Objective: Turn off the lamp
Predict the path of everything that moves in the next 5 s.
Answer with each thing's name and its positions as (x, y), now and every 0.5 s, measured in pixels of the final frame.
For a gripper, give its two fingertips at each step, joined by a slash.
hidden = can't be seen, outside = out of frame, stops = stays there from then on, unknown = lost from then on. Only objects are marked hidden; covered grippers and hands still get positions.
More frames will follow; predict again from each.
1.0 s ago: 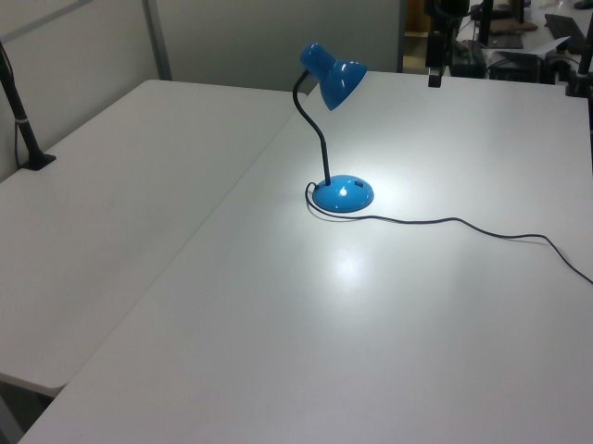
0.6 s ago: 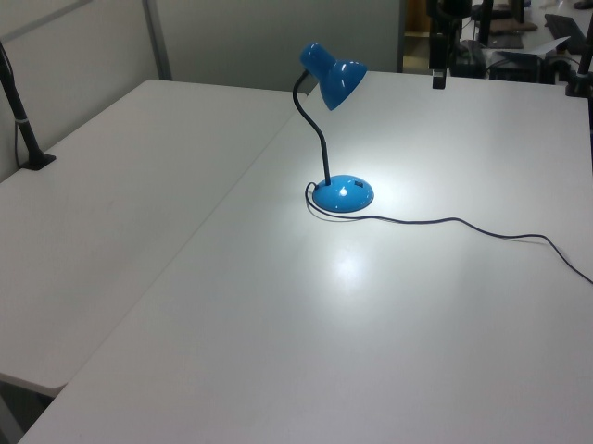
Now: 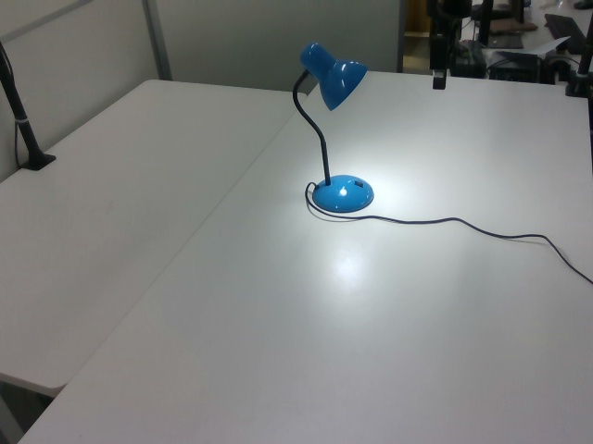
gripper: (449, 69)/(440, 88) (445, 83)/(444, 85) (443, 84)/(443, 84) (425, 85)/(425, 85) (415, 123)/(415, 123) (400, 158)/(400, 158) (380, 178)/(380, 179) (369, 179)/(369, 179) (361, 182)/(361, 182) (361, 183)/(361, 183) (364, 186)/(364, 186)

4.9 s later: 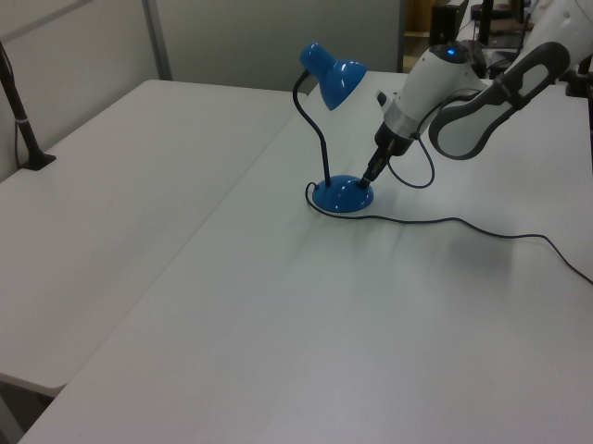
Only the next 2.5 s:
gripper: (363, 185)/(363, 185) (385, 185)/(385, 186) (426, 148)/(426, 148) (434, 105)/(434, 105) (437, 84)/(436, 85) (439, 78)/(434, 89)

